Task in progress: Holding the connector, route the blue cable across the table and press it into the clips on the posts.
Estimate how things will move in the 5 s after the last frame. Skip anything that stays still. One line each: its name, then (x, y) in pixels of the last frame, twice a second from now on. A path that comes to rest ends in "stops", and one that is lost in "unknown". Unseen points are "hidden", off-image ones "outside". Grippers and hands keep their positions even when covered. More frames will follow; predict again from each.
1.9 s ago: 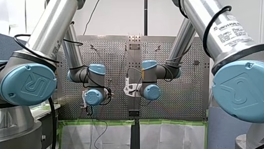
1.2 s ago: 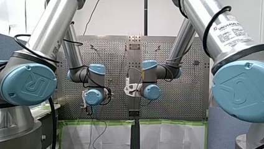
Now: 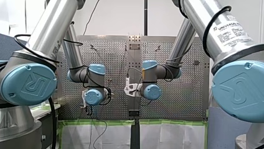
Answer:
thin blue cable with connector: (98, 116) (98, 116) (98, 116) (98, 116) (98, 115) (98, 110) (97, 106) (96, 101) (95, 98) (93, 96) (92, 94)
robot's left gripper: (109, 91) (109, 91) (109, 91) (109, 91) (109, 91) (104, 84) (97, 71) (93, 65) (95, 57) (95, 52) (91, 51)
robot's right gripper: (136, 89) (136, 89) (136, 89) (136, 89) (135, 87) (135, 75) (132, 61) (128, 60) (124, 57) (118, 53) (116, 54)

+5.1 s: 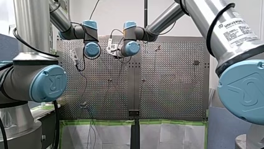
thin blue cable with connector: (92, 94) (90, 93) (88, 93) (87, 92) (86, 91) (85, 91) (85, 91) (86, 92) (87, 92) (88, 92) (90, 91)
robot's left gripper: (90, 50) (89, 48) (88, 48) (85, 49) (84, 47) (83, 46) (83, 48) (85, 50) (85, 52) (83, 52) (85, 52)
robot's right gripper: (115, 55) (114, 52) (114, 45) (109, 47) (108, 44) (109, 45) (110, 45) (113, 45) stops

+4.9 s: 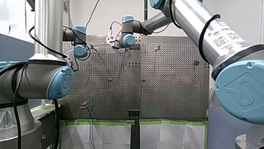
thin blue cable with connector: (89, 91) (90, 90) (90, 90) (91, 89) (91, 89) (92, 90) (92, 91) (94, 93) (98, 97) (99, 99) (99, 100)
robot's left gripper: (84, 52) (87, 52) (93, 45) (97, 44) (99, 46) (99, 48) (98, 49) (98, 55) (98, 64) (97, 76) (99, 83)
robot's right gripper: (114, 46) (115, 46) (116, 46) (116, 46) (116, 47) (116, 47) (116, 48) (115, 55) (118, 64) (120, 73) (120, 77)

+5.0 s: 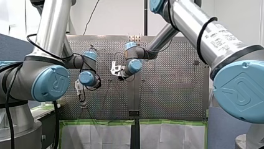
thin blue cable with connector: (99, 100) (99, 96) (99, 94) (99, 93) (99, 92) (101, 92) stops
robot's left gripper: (99, 83) (102, 83) (101, 81) (99, 81) (99, 82) (99, 87) (101, 82) (103, 80) (107, 78) (112, 79) (118, 76)
robot's right gripper: (120, 77) (122, 81) (124, 80) (127, 79) (129, 79) (130, 80) (130, 80) (130, 80) (130, 80) (131, 80) (133, 80)

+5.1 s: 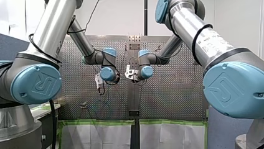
thin blue cable with connector: (102, 91) (102, 91) (103, 91) (103, 91) (103, 90) (103, 87) (103, 85) (103, 81) (104, 76) stops
robot's left gripper: (117, 77) (118, 80) (118, 79) (118, 81) (117, 82) (116, 78) (117, 71) (118, 59) (117, 45) (117, 39) (119, 48)
robot's right gripper: (133, 80) (133, 80) (133, 80) (133, 80) (133, 78) (134, 72) (134, 63) (136, 50) (138, 41) (139, 44) (141, 46)

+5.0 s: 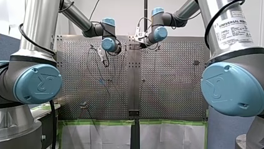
robot's left gripper: (119, 48) (120, 49) (120, 51) (119, 52) (119, 52) (120, 51) (127, 42) (132, 45) (134, 47) (134, 41) (137, 44)
robot's right gripper: (141, 46) (143, 48) (146, 48) (147, 49) (147, 47) (148, 47) (150, 47) stops

